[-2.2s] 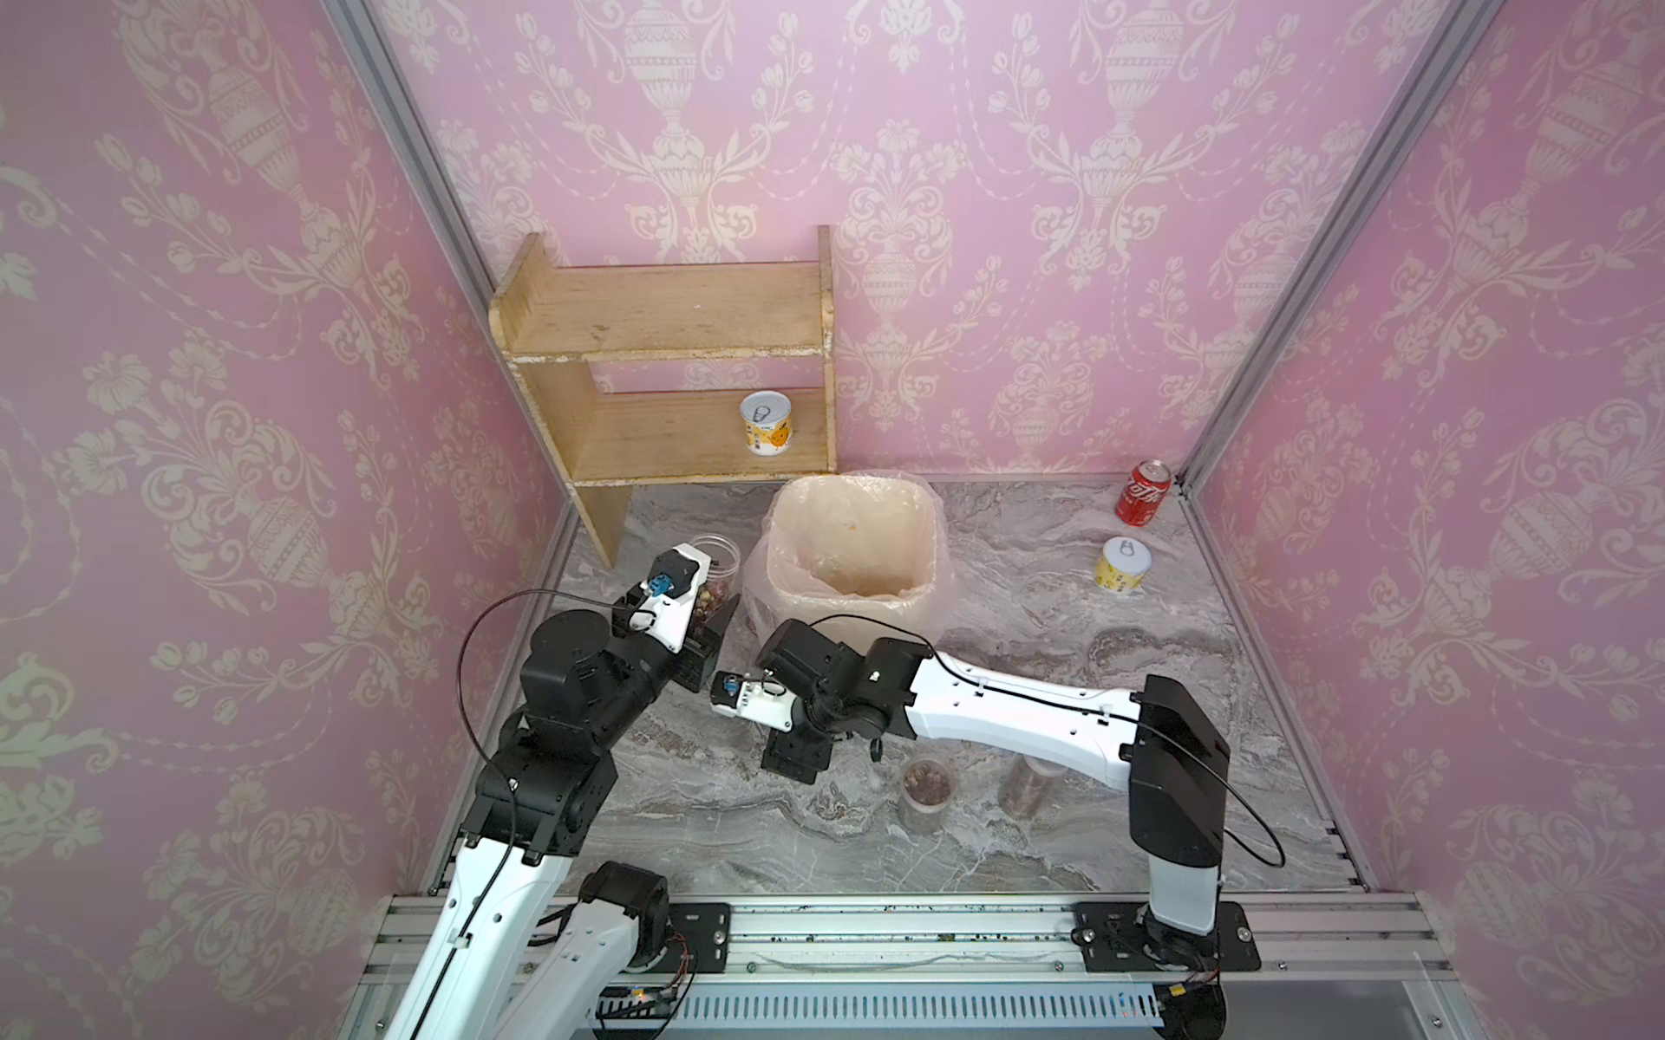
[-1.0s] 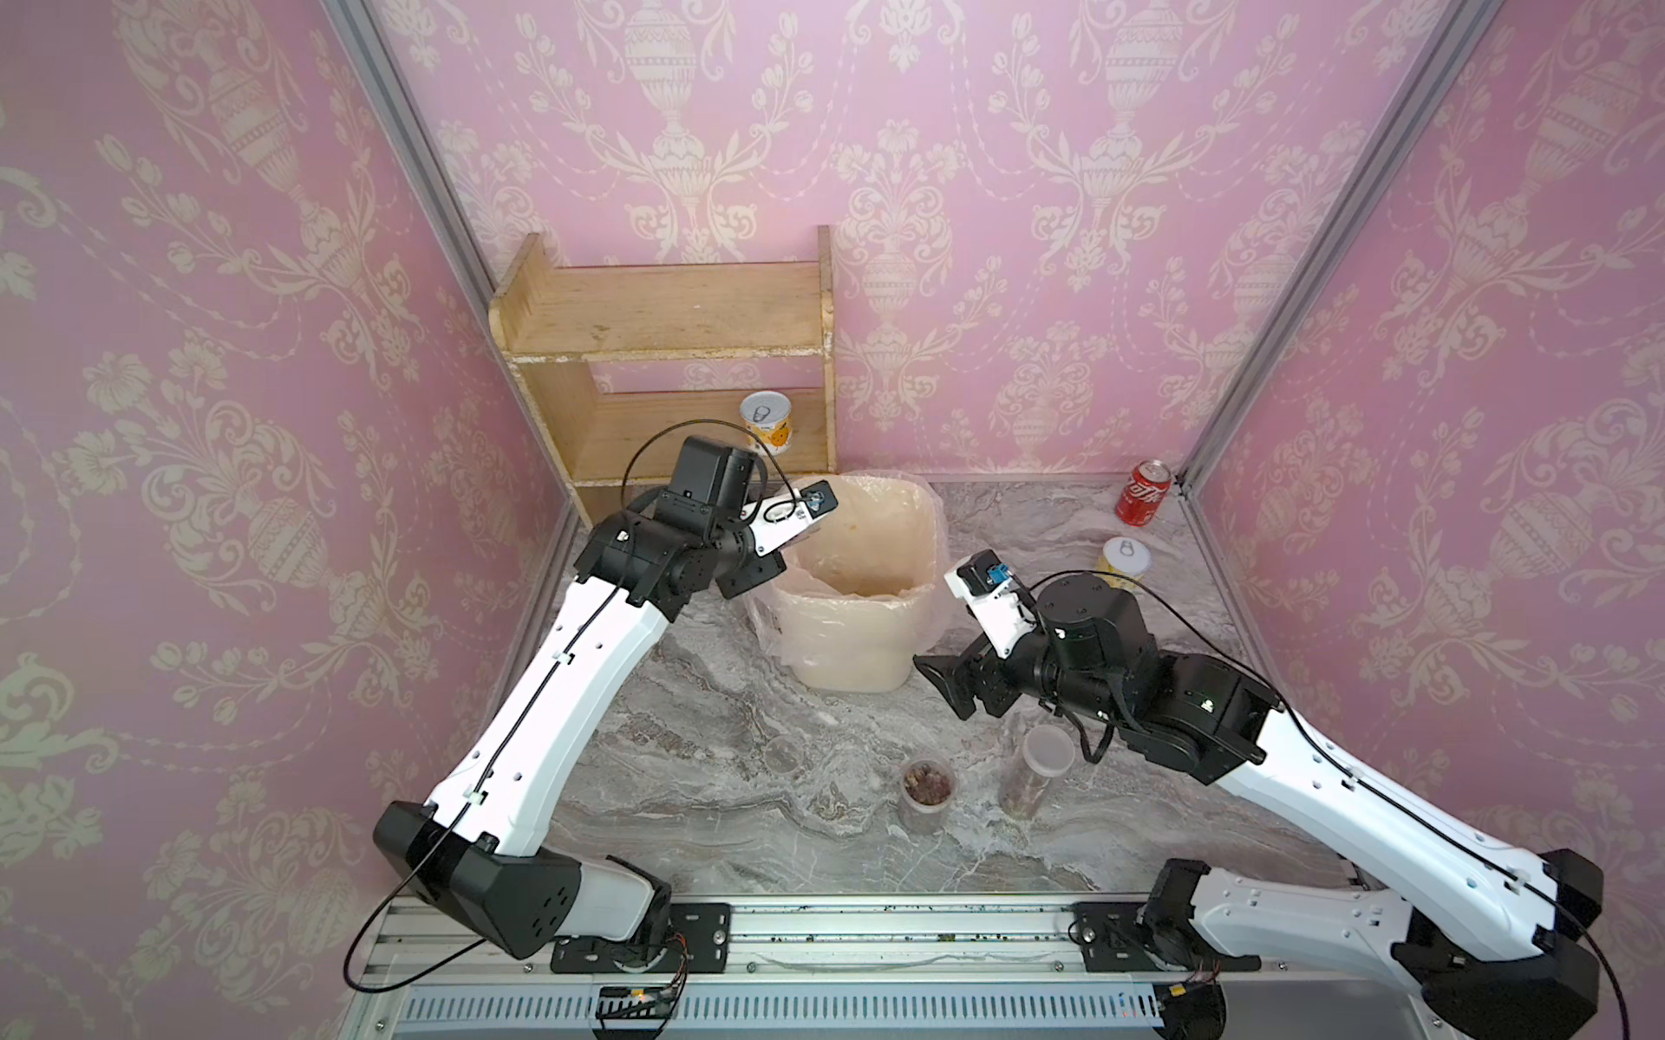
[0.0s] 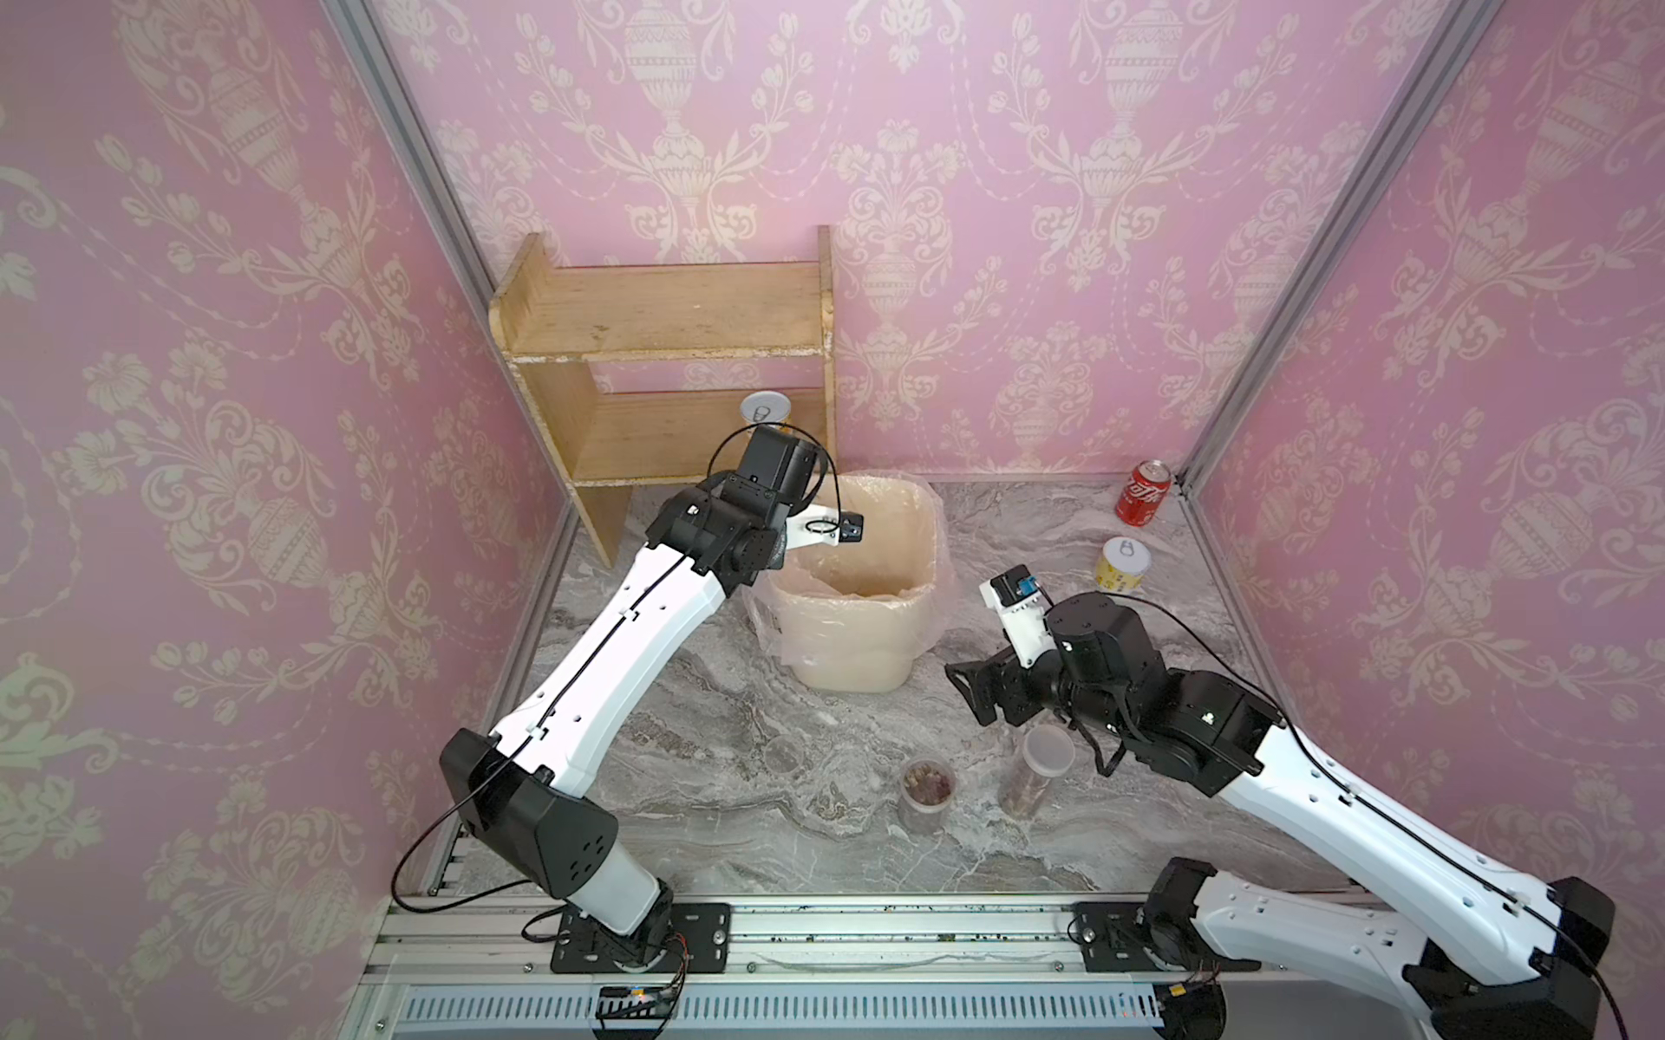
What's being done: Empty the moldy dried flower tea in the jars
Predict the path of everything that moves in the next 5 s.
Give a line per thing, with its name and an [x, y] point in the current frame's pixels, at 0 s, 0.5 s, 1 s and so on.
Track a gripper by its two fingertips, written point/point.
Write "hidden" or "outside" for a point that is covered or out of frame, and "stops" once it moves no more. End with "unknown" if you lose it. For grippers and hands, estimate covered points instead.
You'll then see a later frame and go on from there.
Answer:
robot's left gripper: [758, 487]/[754, 530] [767, 473]/[756, 514] [778, 483]/[761, 520] [783, 478]/[765, 514] [788, 477]/[769, 511] [798, 478]/[784, 516] [788, 467]/[792, 510] [800, 483]/[808, 525] stops
robot's right gripper: [947, 670]/[1003, 635] [951, 676]/[1008, 645] [953, 677]/[1010, 649] [956, 677]/[1011, 653] [956, 667]/[1009, 651] [949, 621]/[995, 615] [903, 495]/[933, 518] [856, 475]/[872, 500] [832, 476]/[841, 494] [822, 482]/[826, 491] [820, 483]/[822, 490]

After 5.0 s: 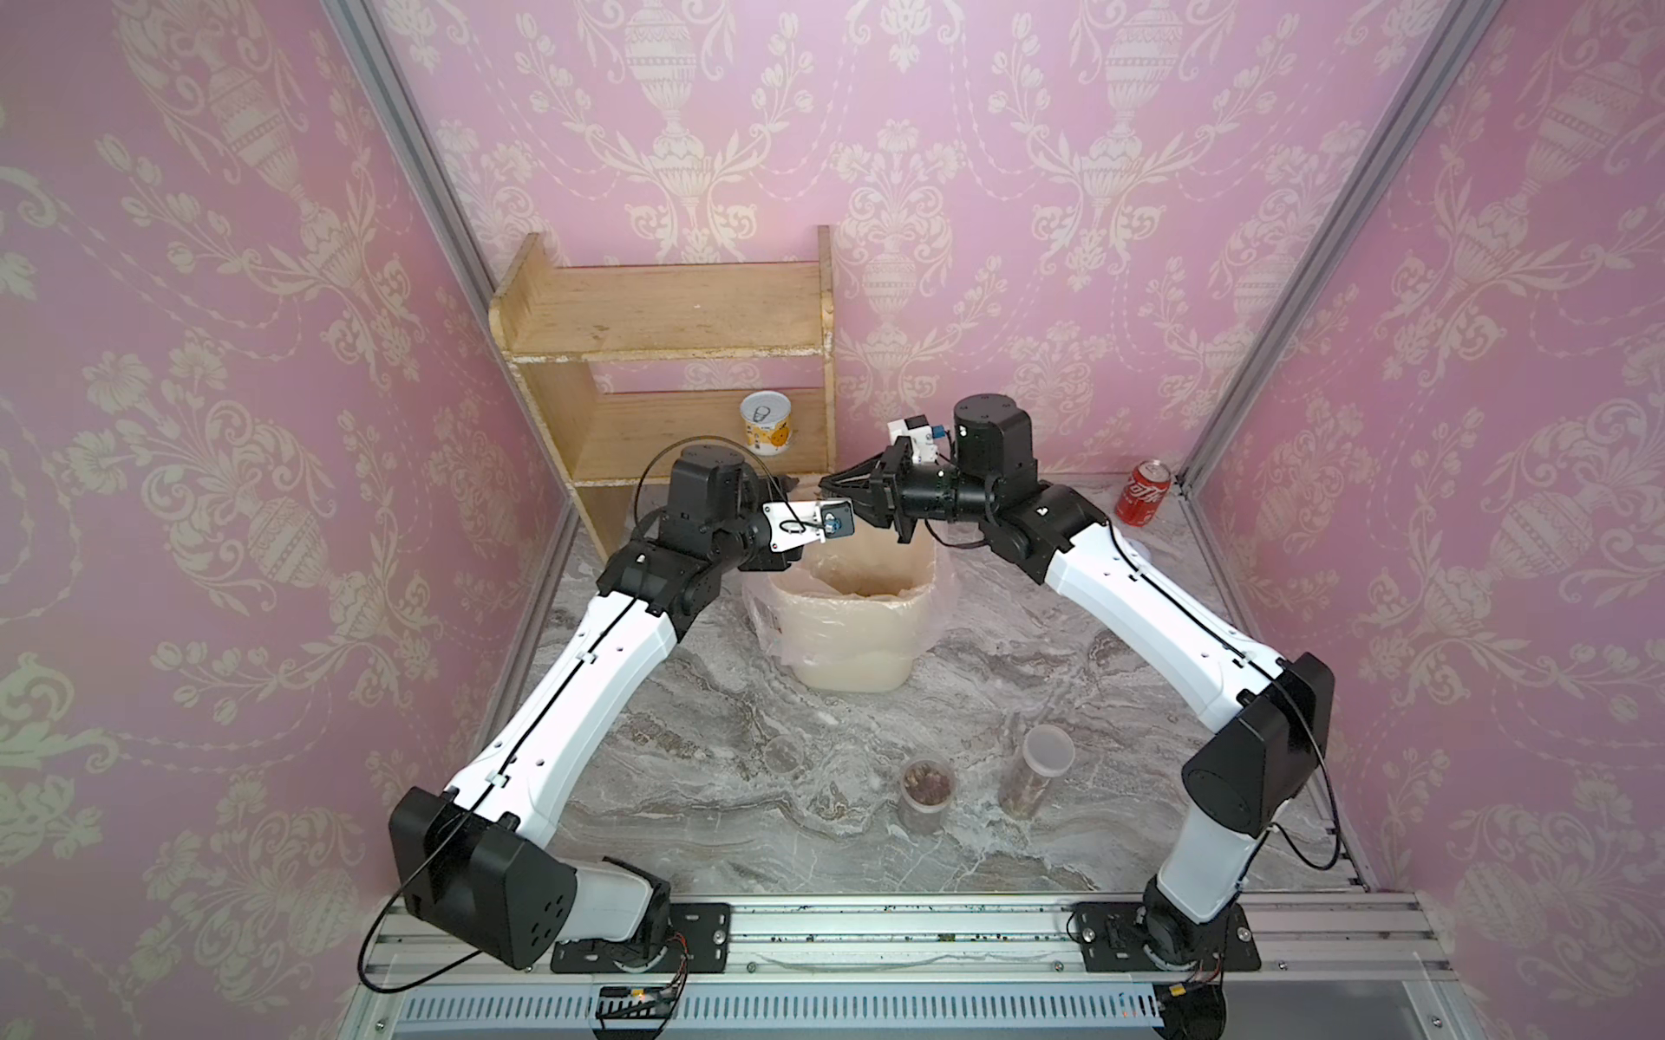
clear open jar of dried flower tea: [804, 512] [804, 512] [804, 515] [804, 512] [807, 502] [804, 471] [791, 479] stops
robot's left gripper: [796, 482]/[804, 524] [793, 479]/[803, 530] [790, 469]/[804, 537] [772, 454]/[801, 528] [661, 435]/[745, 450] [717, 495]/[732, 443] [749, 485]/[736, 428] [763, 479]/[753, 438] [763, 473]/[754, 441] [760, 475]/[757, 444] [751, 464]/[763, 437]
robot's right gripper: [820, 484]/[822, 490] [821, 485]/[822, 488] [825, 494]/[825, 497] [831, 484]/[832, 487] [834, 479]/[835, 482] [841, 458]/[841, 460] [826, 465]/[826, 467] [815, 468]/[815, 470] [813, 464]/[813, 468] [831, 454]/[837, 486] [874, 475]/[898, 507]

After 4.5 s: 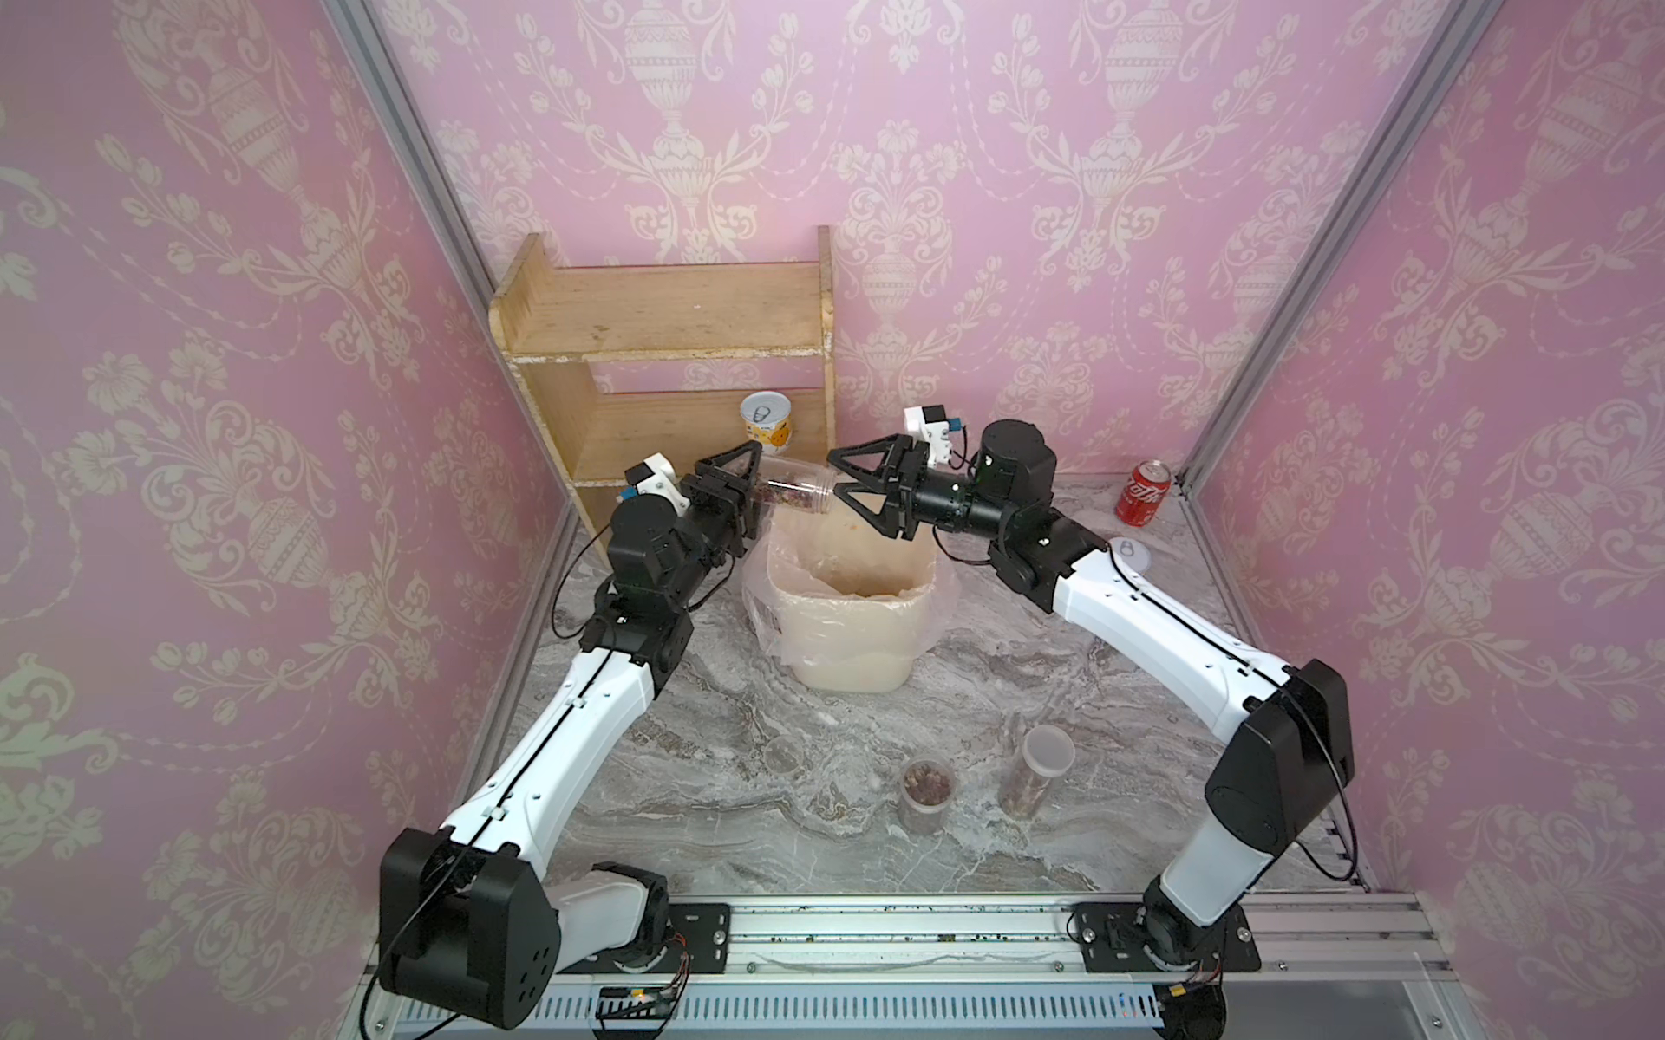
clear open jar of dried flower tea: [788, 484] [788, 488] [792, 505] [798, 510] hidden hidden hidden hidden [832, 471] stops
robot's left gripper: [760, 475]/[757, 444] [751, 464]/[763, 437] [761, 479]/[782, 455] [771, 476]/[799, 457] [787, 467]/[827, 461] [830, 470]/[873, 484] [816, 472]/[860, 480] [812, 470]/[855, 473] [793, 455]/[819, 437] [811, 448]/[810, 420] [817, 447]/[812, 419]
robot's right gripper: [831, 454]/[837, 486] [874, 475]/[898, 507] [914, 536]/[960, 553] [934, 579]/[985, 591] [947, 599]/[1000, 609] [953, 604]/[1008, 614] [960, 604]/[1014, 614] [963, 607]/[1017, 616] [946, 563]/[983, 584] [900, 478]/[918, 510] [861, 462]/[876, 493]

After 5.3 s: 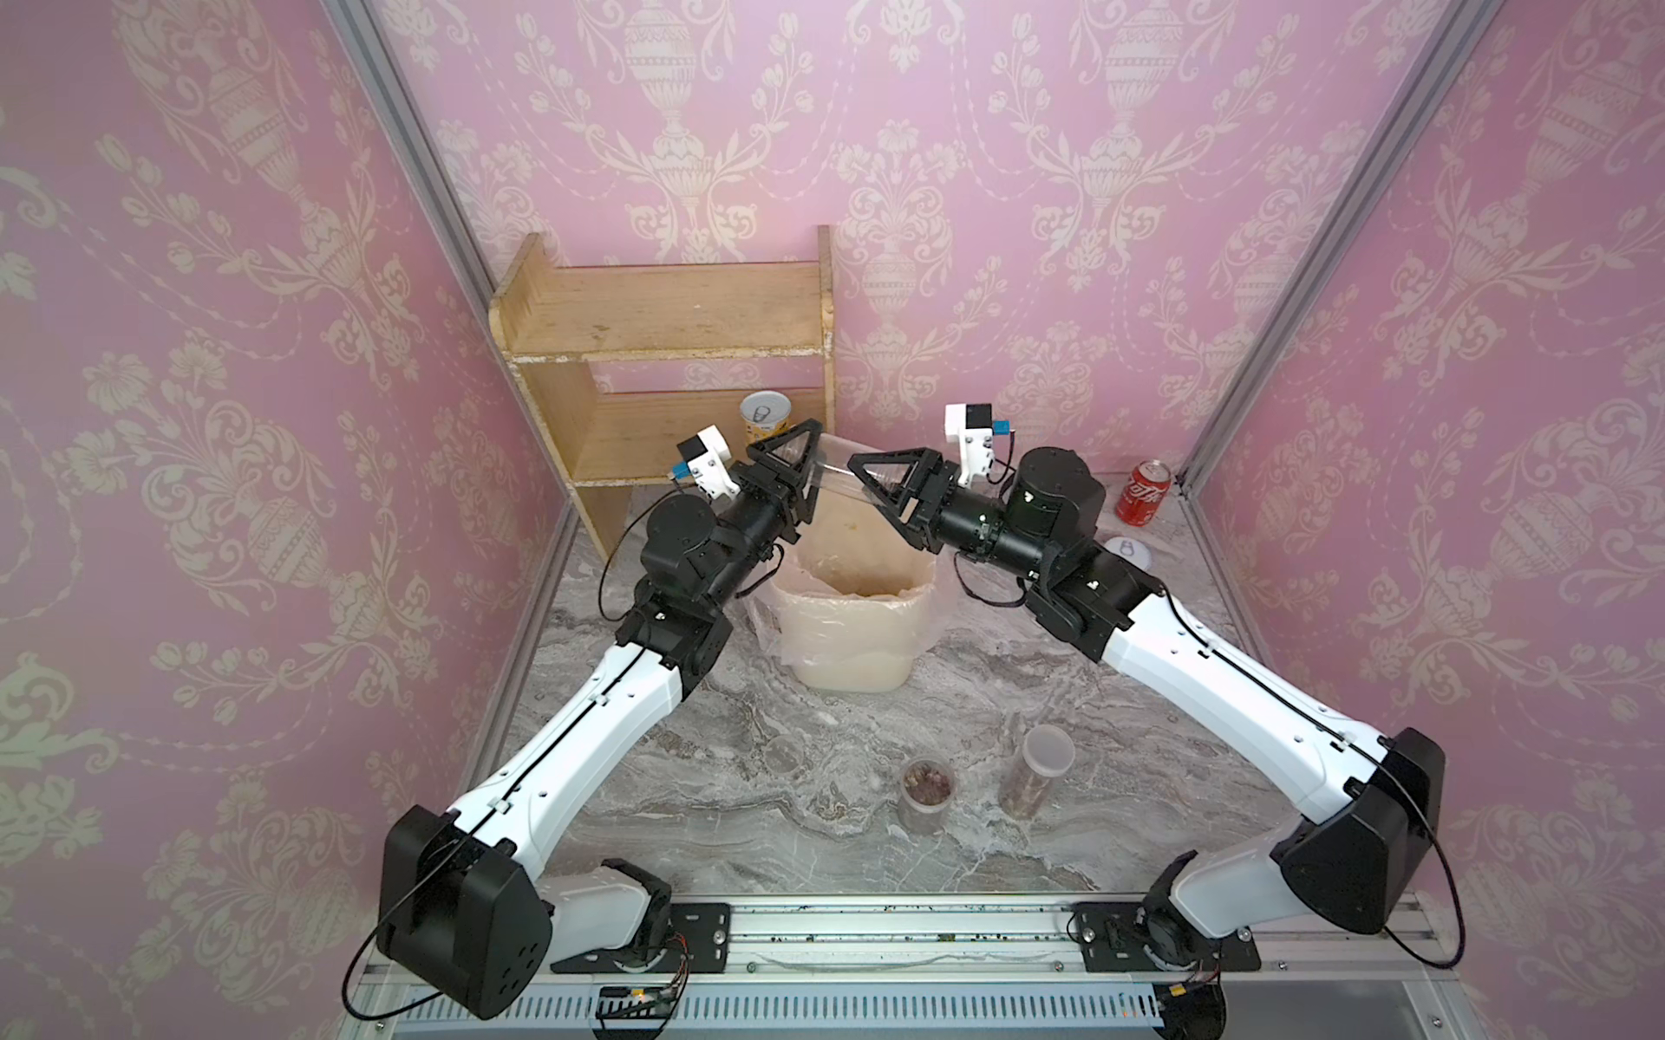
clear open jar of dried flower tea: [843, 468] [846, 482] [850, 496] [853, 510] [820, 658] [791, 725] [759, 750] [746, 760] [744, 762] [744, 762] hidden
robot's left gripper: [820, 453]/[816, 424] [822, 453]/[816, 424] [822, 470]/[819, 422] [708, 482]/[765, 457] [661, 581]/[739, 579] [636, 592]/[713, 581] [625, 592]/[699, 576] [628, 584]/[701, 568] stops
robot's right gripper: [852, 460]/[864, 486] [851, 462]/[861, 483] [852, 475]/[866, 492] [877, 504]/[898, 511] [846, 655]/[873, 631] [813, 778]/[835, 739] [786, 796]/[808, 757] [778, 810]/[798, 770] [773, 808]/[795, 764] [754, 812]/[790, 745] [790, 765]/[834, 696]

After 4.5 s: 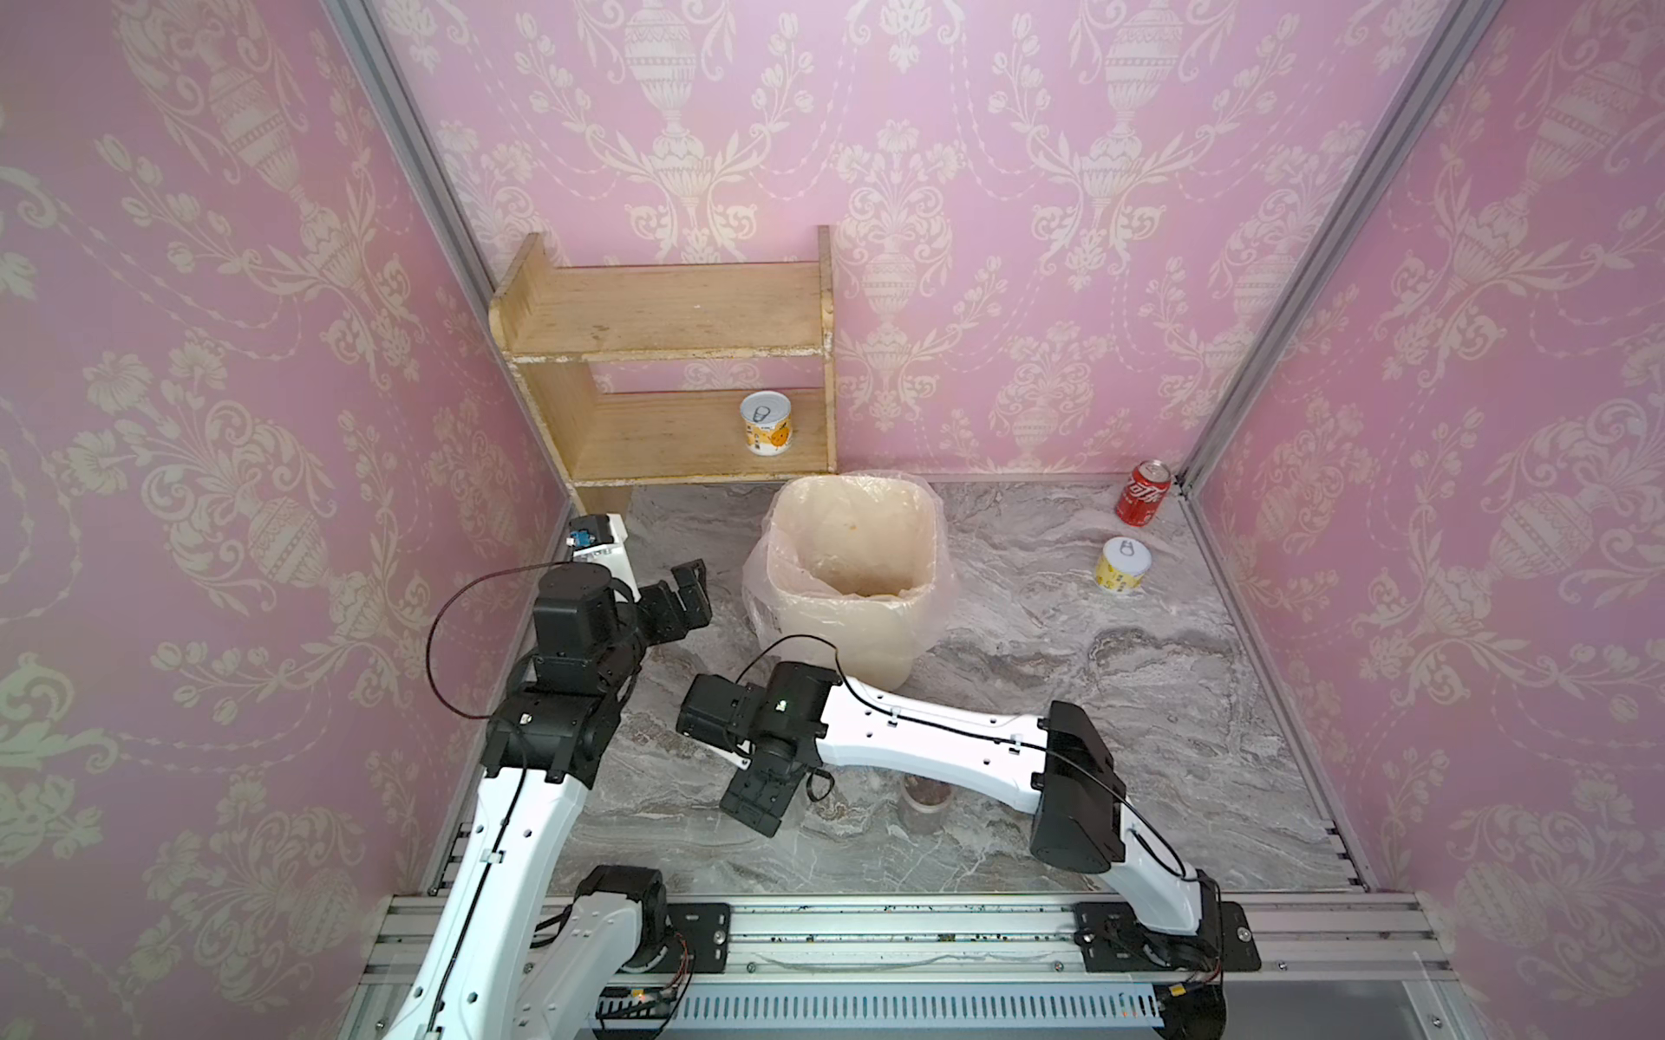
clear lidded jar of dried flower tea: [926, 790] [926, 790] [926, 790] [926, 790] hidden hidden [924, 767] [917, 734] [905, 722] [897, 723] [891, 719]
robot's left gripper: [629, 583]/[701, 566] [626, 575]/[700, 563] [705, 573]/[767, 588] [781, 642]/[834, 682] [780, 647]/[833, 687] [787, 652]/[838, 694] [787, 655]/[838, 697] [857, 686]/[890, 763] [875, 685]/[907, 766] [887, 701]/[905, 754] [879, 697]/[900, 749]
robot's right gripper: [754, 812]/[790, 745] [790, 765]/[834, 696] [901, 760]/[955, 700] [923, 798]/[974, 742] [907, 815]/[953, 761] [907, 820]/[942, 778] [911, 812]/[945, 774] [921, 723]/[958, 694] [905, 734]/[937, 706] [899, 729]/[932, 701] [899, 719]/[942, 687]

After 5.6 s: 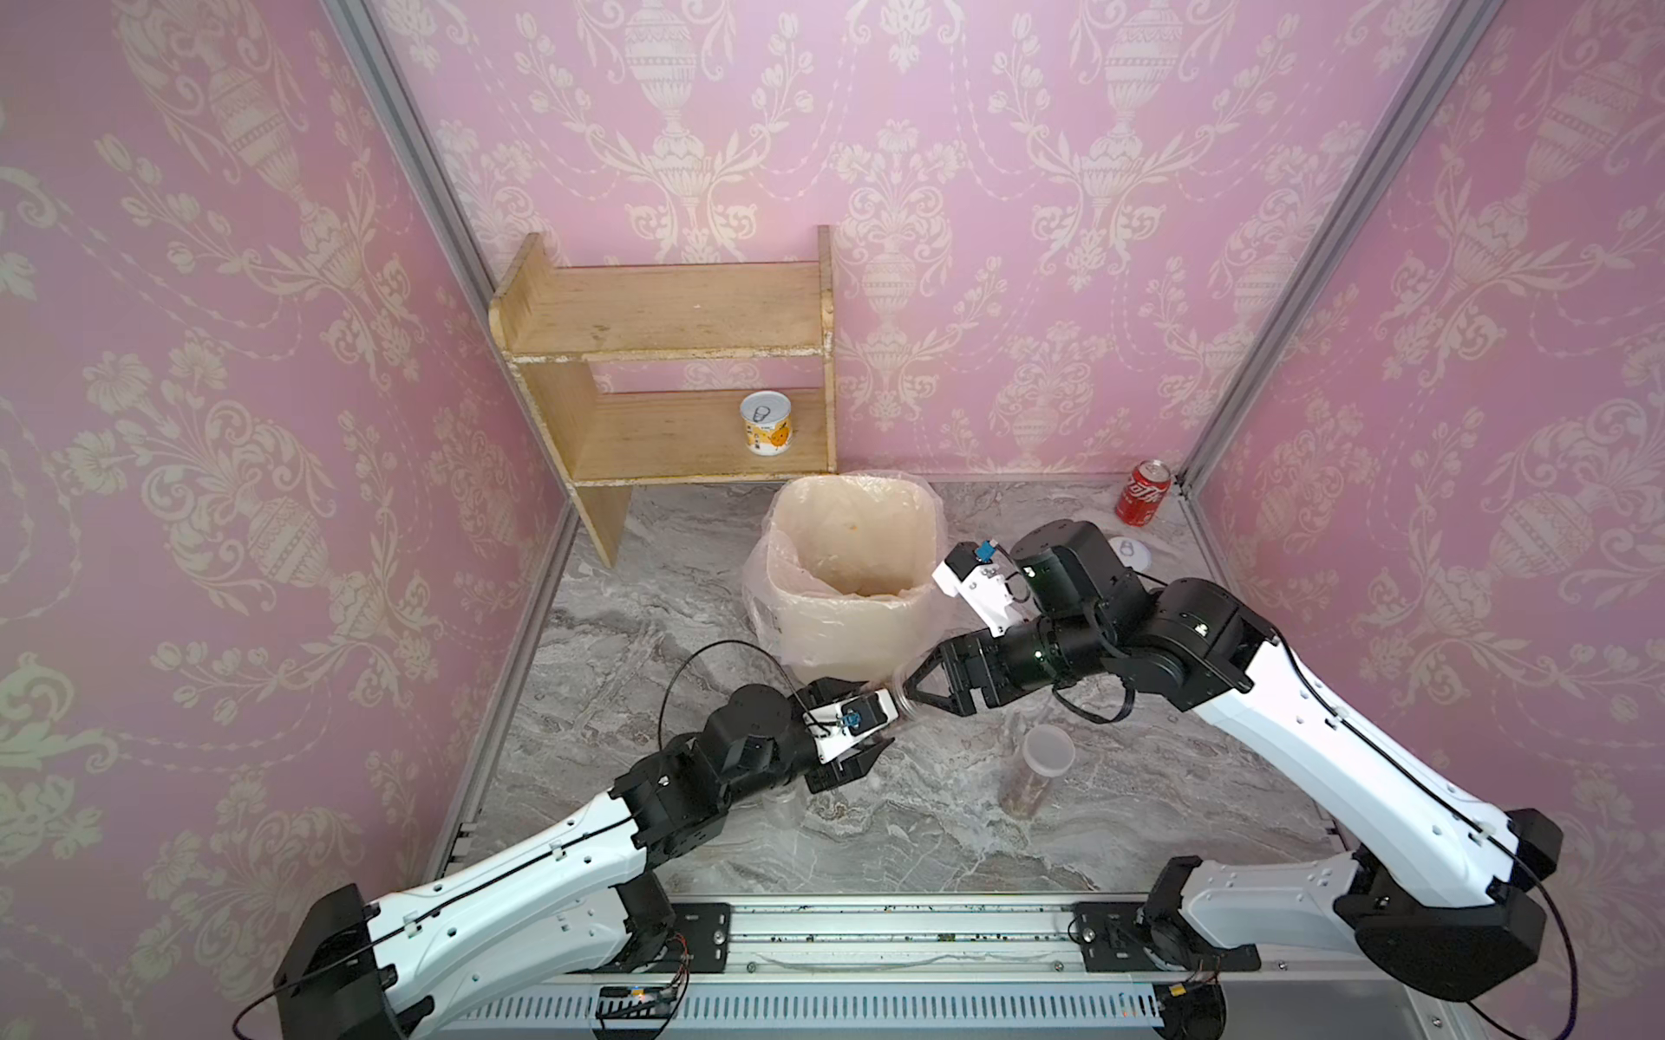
robot's right gripper: [906, 690]/[950, 675] [899, 695]/[942, 683] [900, 694]/[944, 682] [898, 698]/[933, 686] [915, 722]/[919, 673] [899, 704]/[903, 638] [899, 659]/[950, 646] [882, 668]/[932, 663] [879, 674]/[914, 666] [904, 718]/[904, 671] [896, 729]/[888, 657]

